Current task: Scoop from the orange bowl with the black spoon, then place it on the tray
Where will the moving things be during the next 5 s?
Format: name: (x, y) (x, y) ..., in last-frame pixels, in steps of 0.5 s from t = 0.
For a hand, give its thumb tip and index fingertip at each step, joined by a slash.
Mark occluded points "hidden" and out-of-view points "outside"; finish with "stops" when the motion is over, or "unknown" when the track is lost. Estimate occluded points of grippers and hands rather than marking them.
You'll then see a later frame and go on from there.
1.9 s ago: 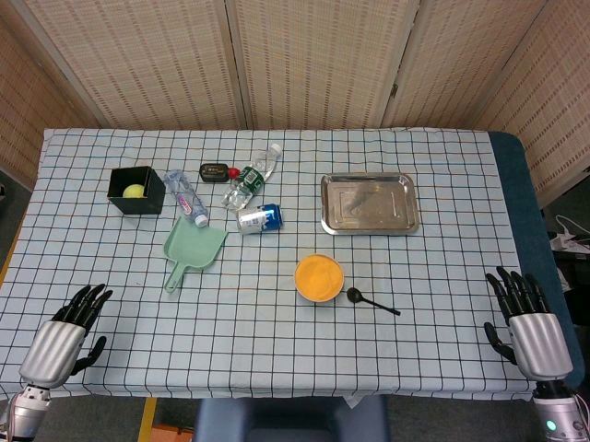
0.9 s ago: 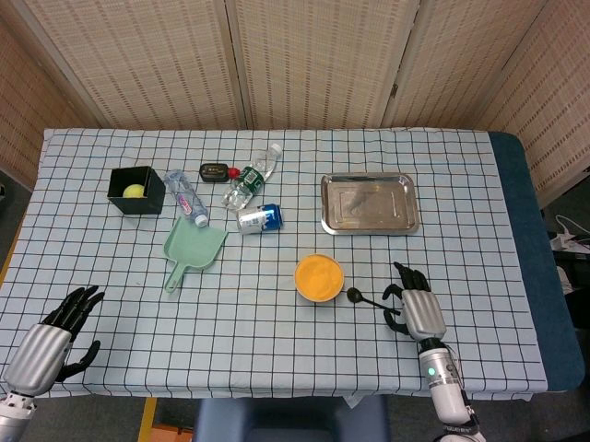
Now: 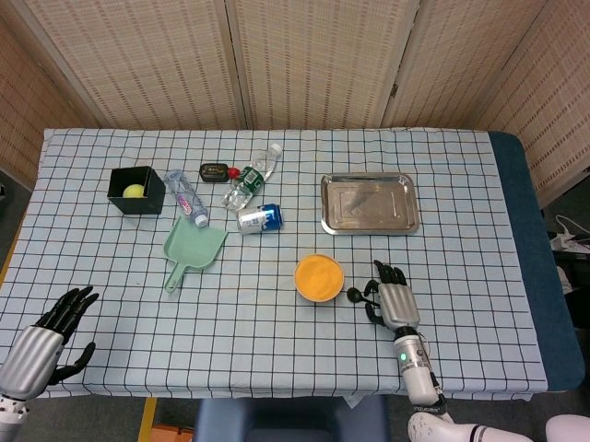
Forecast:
black spoon: (370, 301) (369, 302) (371, 300) (379, 291) (354, 277) (336, 275) (332, 275) stops
right robot hand: (367, 304)/(365, 296) (364, 305)/(361, 299) (366, 303)/(364, 298) (376, 292)/(372, 289) (352, 277)/(348, 274) (336, 275)/(332, 269) (347, 272)/(341, 258) (362, 274)/(355, 260) (372, 276)/(368, 268) (369, 275)/(364, 270) (361, 275)/(358, 270)

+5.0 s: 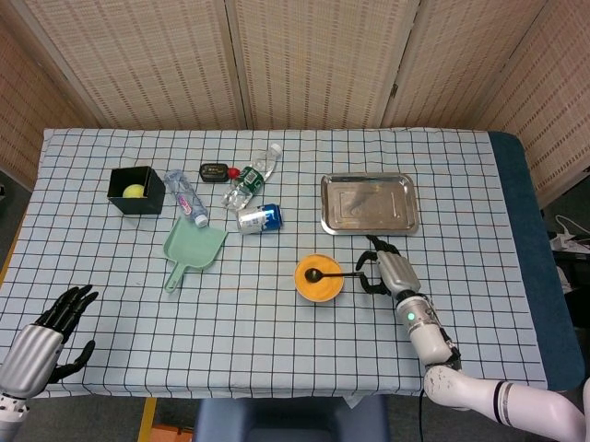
black spoon: (330, 274) (330, 274) (331, 277) (331, 280) (334, 287) stops
right robot hand: (361, 275)/(358, 270) (359, 276)/(355, 271) (359, 279)/(355, 275) (359, 281)/(354, 277) (360, 284)/(357, 280) (363, 279)/(357, 262) (372, 291)/(368, 279) (373, 293)/(369, 282) (368, 288)/(365, 279) (366, 287)/(363, 281) (364, 287)/(362, 283)

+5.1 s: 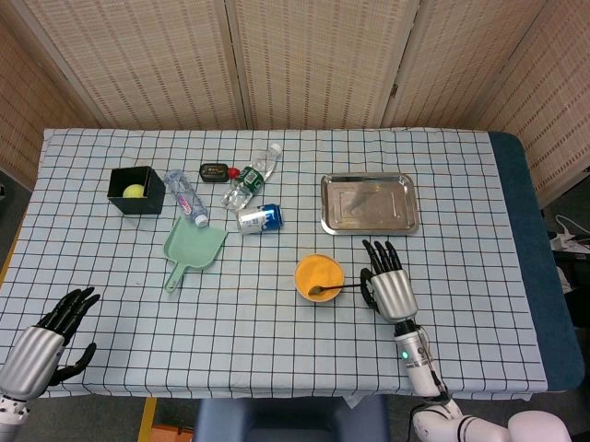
black spoon: (333, 288) (333, 283) (334, 271) (332, 261) (328, 264) (329, 275) (331, 266) (329, 266) (330, 274) (335, 276) (337, 280)
right robot hand: (363, 287)/(362, 283) (363, 281)/(362, 277) (364, 269)/(362, 264) (360, 258)/(358, 252) (354, 263)/(351, 257) (356, 276)/(354, 270) (358, 265)/(357, 260) (354, 265)/(352, 259) (356, 274)/(354, 268) (362, 274)/(360, 268) (365, 277)/(363, 271)

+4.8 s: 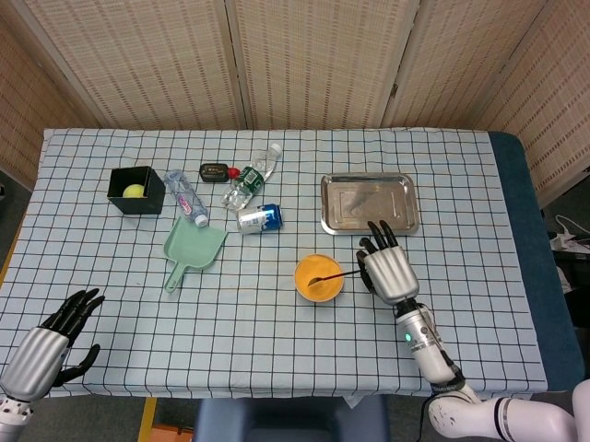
black spoon: (335, 276) (341, 286) (336, 279) (332, 265) (343, 279) (345, 281) (343, 276) (339, 265) (343, 263) (354, 251) (377, 219)
right robot hand: (362, 273)/(360, 267) (370, 283)/(368, 277) (362, 274)/(360, 268) (360, 264)/(358, 259) (372, 278)/(371, 273) (372, 279)/(371, 273) (370, 273)/(368, 268) (365, 263)/(364, 258) (370, 264)/(369, 258) (381, 254)/(381, 248) (405, 225)/(406, 218)

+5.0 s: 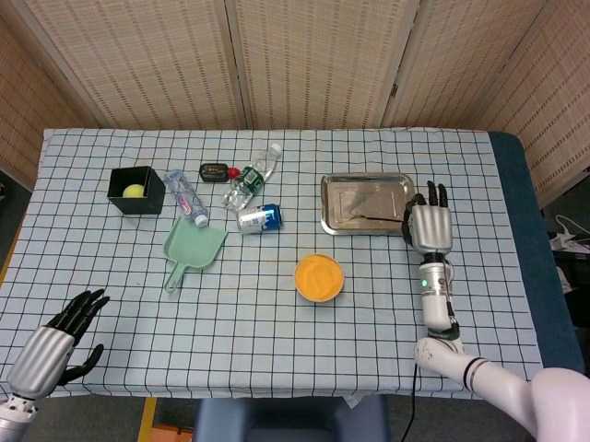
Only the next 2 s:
black spoon: (377, 219) (372, 209) (362, 212) stops
right robot hand: (405, 225)/(406, 218) (397, 216)/(399, 211) (402, 211)/(407, 174) (390, 233)/(395, 187) (453, 326)/(454, 276)

